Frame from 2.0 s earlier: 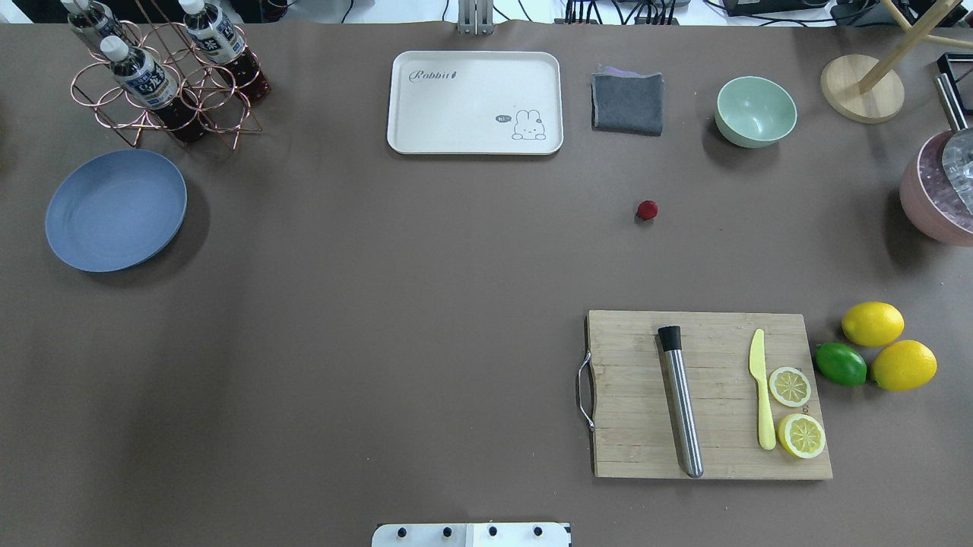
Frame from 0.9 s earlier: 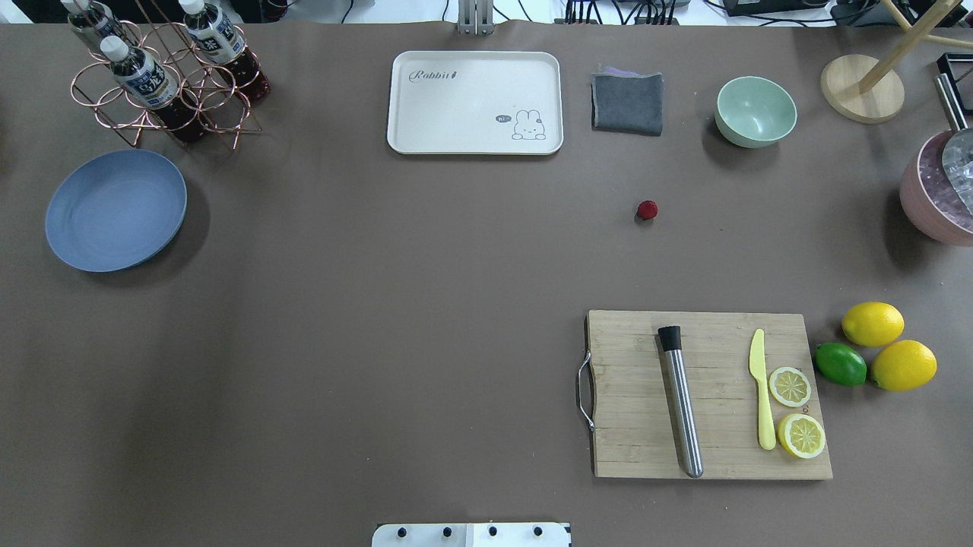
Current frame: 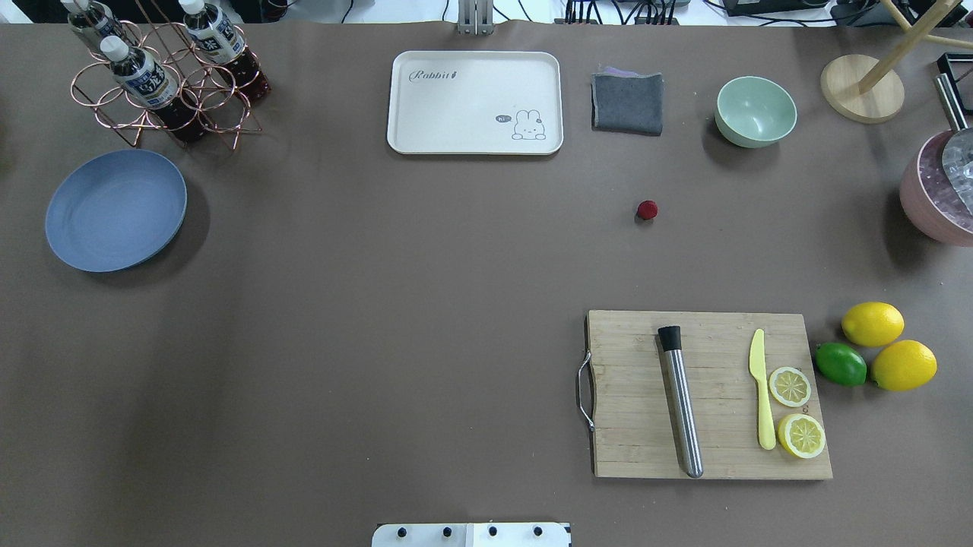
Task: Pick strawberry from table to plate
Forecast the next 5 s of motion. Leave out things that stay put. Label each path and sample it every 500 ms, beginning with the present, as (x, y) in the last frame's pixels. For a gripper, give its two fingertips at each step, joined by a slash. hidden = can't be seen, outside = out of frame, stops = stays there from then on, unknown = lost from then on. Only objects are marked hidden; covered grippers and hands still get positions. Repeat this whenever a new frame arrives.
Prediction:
robot's left gripper: outside outside outside outside outside outside outside outside outside/(26, 191) (17, 205)/(65, 206) (26, 213)/(69, 213)
robot's right gripper: outside outside outside outside outside outside outside (970, 143)/outside (908, 149)/(966, 152) (884, 152)/(942, 155) (869, 150)/(927, 154)

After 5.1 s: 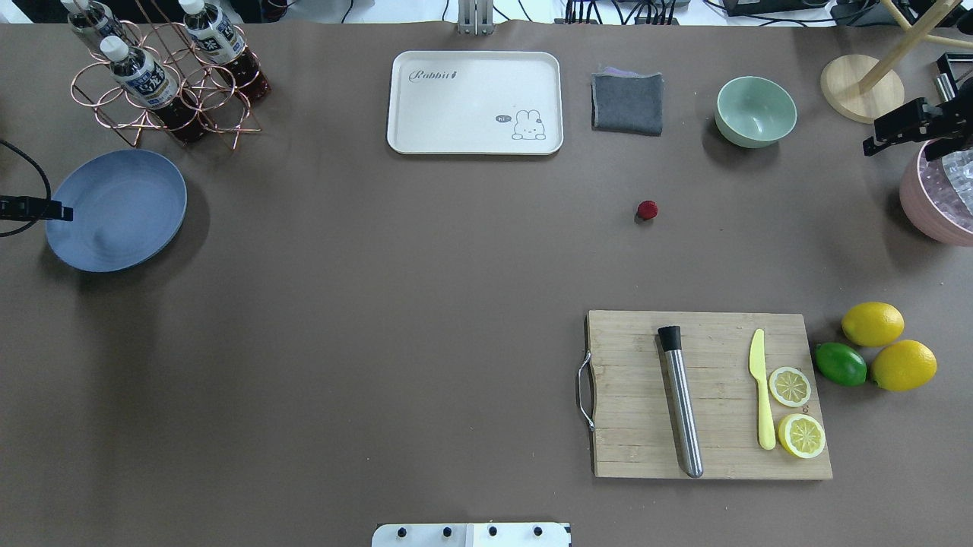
blue plate: (115, 210) (117, 210) (123, 215) (126, 221) (141, 207) (207, 196) (316, 199) (406, 230) (479, 283) (497, 308) (495, 315)
robot's left gripper: (27, 214)/(71, 214) (42, 215)/(81, 216) (65, 221)/(71, 221) (64, 228)/(67, 228) (67, 201)/(68, 200) (142, 210)/(144, 209) (247, 219)/(249, 218) (337, 249)/(339, 248) (412, 311)/(414, 310) (426, 326)/(429, 325) (427, 334)/(430, 333)
robot's right gripper: (868, 150)/(926, 154) (866, 150)/(924, 154) (865, 147)/(922, 153) (864, 146)/(922, 151) (860, 147)/(917, 152) (827, 153)/(884, 155) (746, 158)/(803, 161) (691, 174)/(747, 176) (665, 185)/(720, 187) (646, 193)/(700, 195) (636, 201)/(687, 203)

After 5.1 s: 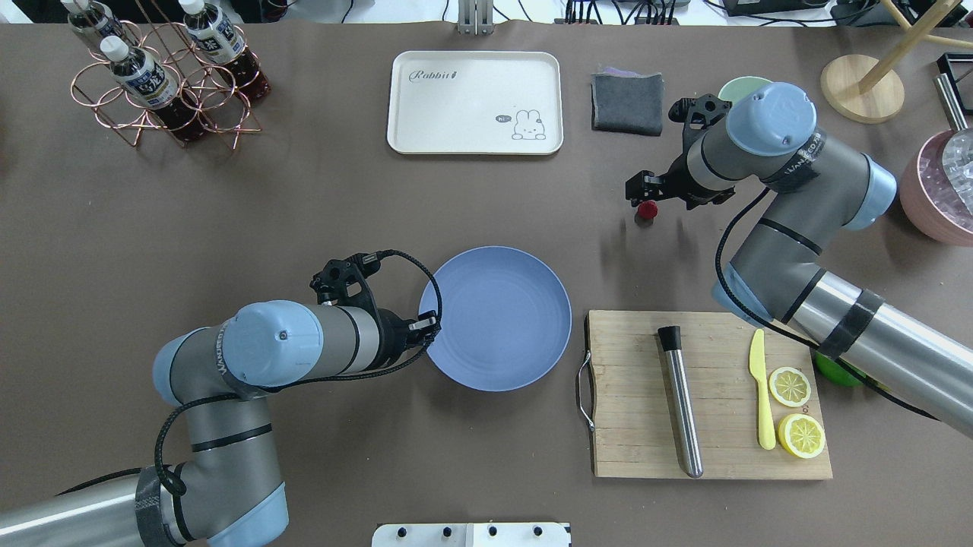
red strawberry: (646, 210) (646, 208) (645, 207) (634, 203) (609, 196) (572, 212) (517, 268) hidden hidden hidden (494, 319)
robot's left gripper: (427, 335)/(429, 334) (426, 336)/(428, 335) (423, 335)/(426, 334) (395, 328)/(436, 311) (343, 310)/(393, 299) (262, 261)/(315, 262) (209, 227)/(263, 225) (144, 229)/(197, 234) (125, 229)/(179, 234) (121, 229)/(175, 234) (79, 212)/(134, 220)
robot's right gripper: (634, 202)/(684, 204) (626, 205)/(674, 207) (635, 210)/(656, 211) (634, 197)/(652, 198) (604, 180)/(623, 181) (563, 207)/(583, 209) (508, 270)/(528, 271) (481, 307)/(501, 307) (473, 317)/(500, 316) (463, 305)/(520, 306) (497, 266)/(559, 271)

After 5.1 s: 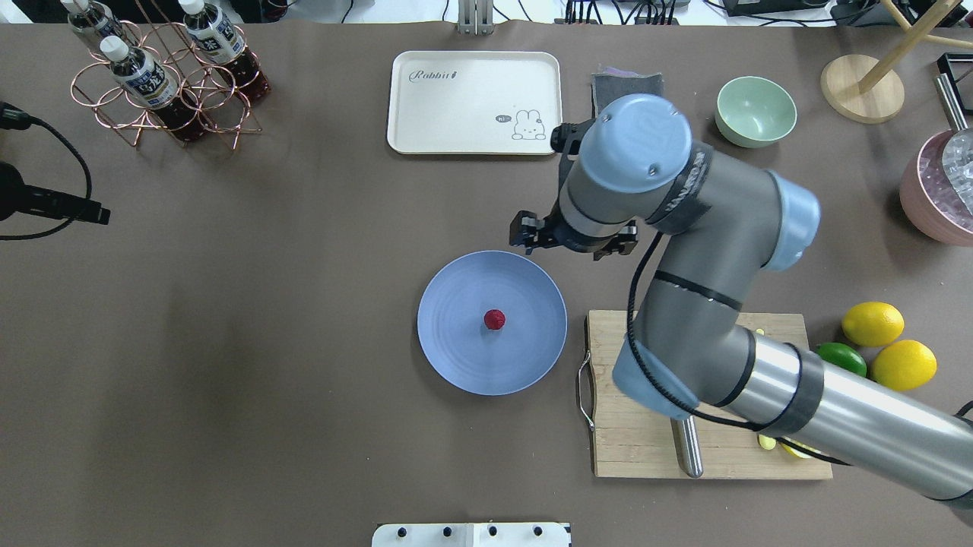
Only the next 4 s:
robot's left gripper: (47, 206)/(103, 216) outside outside outside outside outside outside stops
robot's right gripper: (529, 250)/(591, 255) (681, 207)/(743, 204) (841, 185)/(905, 182) outside outside outside stops

